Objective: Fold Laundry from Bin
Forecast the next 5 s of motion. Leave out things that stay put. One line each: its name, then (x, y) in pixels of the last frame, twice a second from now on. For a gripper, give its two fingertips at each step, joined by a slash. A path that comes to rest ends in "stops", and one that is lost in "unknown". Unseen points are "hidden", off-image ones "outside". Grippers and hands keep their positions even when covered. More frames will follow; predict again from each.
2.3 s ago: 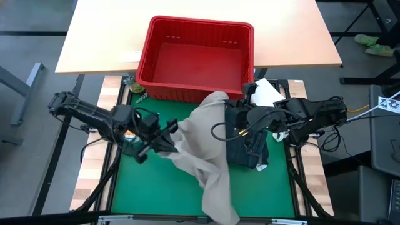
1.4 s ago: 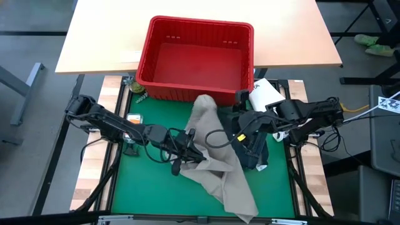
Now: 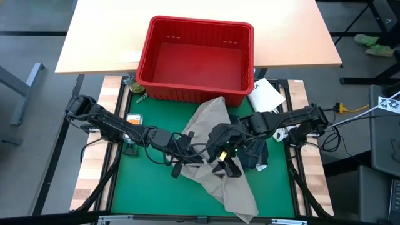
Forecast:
left gripper: (205, 161)/(204, 162) (206, 160)/(204, 162) (199, 149)/(197, 153) (189, 137)/(187, 144) (177, 136)/(177, 143) (175, 145)/(175, 153) (175, 150)/(174, 157) (171, 156)/(169, 161) stops
right gripper: (208, 161)/(212, 171) (204, 159)/(207, 164) (215, 163)/(217, 166) (229, 167)/(231, 170) (239, 172)/(241, 175) (249, 180)/(251, 183) (254, 182)/(256, 184) (256, 185)/(258, 187) (258, 187)/(260, 190) (248, 193)/(254, 197) (228, 208)/(237, 214)

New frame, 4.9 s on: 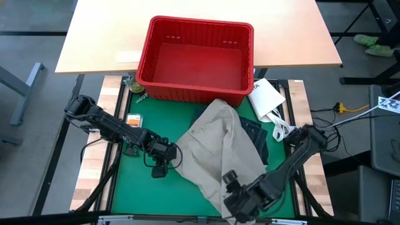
left gripper: (171, 157)/(170, 161) (171, 157)/(170, 161) (171, 157)/(170, 161) (171, 157)/(170, 161) (172, 157)/(170, 161) (172, 157)/(171, 162) (182, 159)/(181, 164) (189, 159)/(187, 164) stops
right gripper: (231, 207)/(240, 212) (225, 209)/(232, 215) (224, 209)/(230, 214) (225, 209)/(229, 213) (231, 211)/(233, 213) (245, 214)/(247, 216) (248, 214)/(251, 218) (245, 215)/(251, 220) (243, 215)/(250, 221) (241, 214)/(247, 220) (241, 213)/(246, 218)

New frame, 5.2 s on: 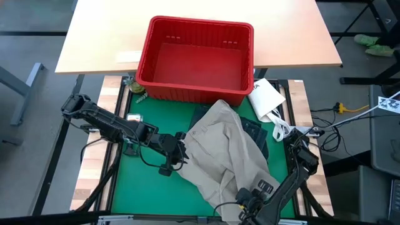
left gripper: (189, 158)/(187, 163) (189, 158)/(187, 163) (189, 158)/(187, 163) (189, 158)/(187, 163) (189, 158)/(187, 163) (188, 158)/(186, 164) (184, 156)/(182, 162) (176, 150)/(174, 157) (171, 150)/(169, 157) (171, 154)/(169, 161) (177, 157)/(176, 162)
right gripper: (241, 212)/(245, 218) (244, 213)/(248, 218) (246, 214)/(251, 219) (243, 216)/(249, 222) (239, 216)/(245, 222) (234, 214)/(239, 220) (231, 214)/(236, 220) (231, 215)/(235, 220) (230, 216)/(234, 221) stops

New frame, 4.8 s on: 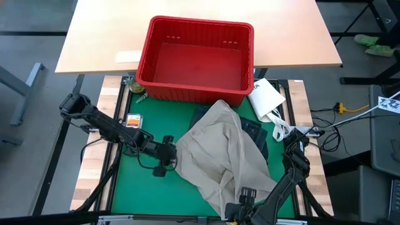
beige shorts: (224, 162) (223, 165) (214, 170) (206, 173) (203, 174) stops
left gripper: (175, 157)/(173, 163) (181, 157)/(179, 161) (170, 167)/(169, 169) (160, 178)/(159, 180) (157, 183)/(156, 185) (158, 183)/(157, 185) stops
right gripper: (229, 218)/(233, 222) (229, 218)/(233, 222) (229, 217)/(232, 221) (224, 220)/(227, 223) (220, 221)/(224, 224) (219, 220)/(223, 224) (218, 220)/(222, 224) (217, 220)/(220, 224) (213, 218)/(217, 222) (213, 216)/(216, 220) (220, 213)/(223, 216)

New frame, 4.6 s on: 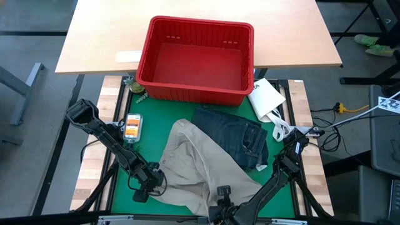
beige shorts: (202, 174) (202, 174) (202, 174) (202, 174) (200, 174) (204, 173) (207, 170) stops
left gripper: (159, 183)/(157, 185) (161, 181)/(158, 185) (162, 179)/(158, 184) (166, 172)/(162, 178) (179, 146)/(177, 151) (182, 136)/(181, 142) (185, 126)/(185, 130) (187, 120)/(186, 123) (186, 116)/(186, 120) (188, 122)/(187, 128) (194, 136)/(193, 141)
right gripper: (214, 216)/(216, 219) (222, 212)/(224, 215) (230, 208)/(232, 210) (238, 201)/(240, 204) (246, 184)/(248, 187) (264, 161)/(266, 164) (271, 160)/(273, 162) (272, 161)/(273, 164) (270, 161)/(273, 166) (261, 173)/(266, 181) (245, 192)/(250, 202)

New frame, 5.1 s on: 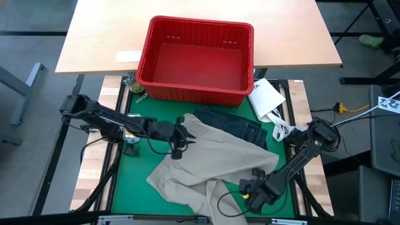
left gripper: (196, 137)/(195, 142) (196, 124)/(194, 129) (194, 122)/(193, 128) (193, 123)/(192, 128) (191, 124)/(191, 130) (191, 128)/(191, 134) stops
right gripper: (242, 194)/(248, 204) (240, 198)/(244, 204) (241, 201)/(245, 209) (231, 208)/(236, 216) (223, 212)/(228, 221) (218, 212)/(223, 221) (216, 210)/(221, 219) (216, 205)/(220, 214) (215, 204)/(219, 211) (215, 203)/(218, 208) (215, 202)/(217, 206)

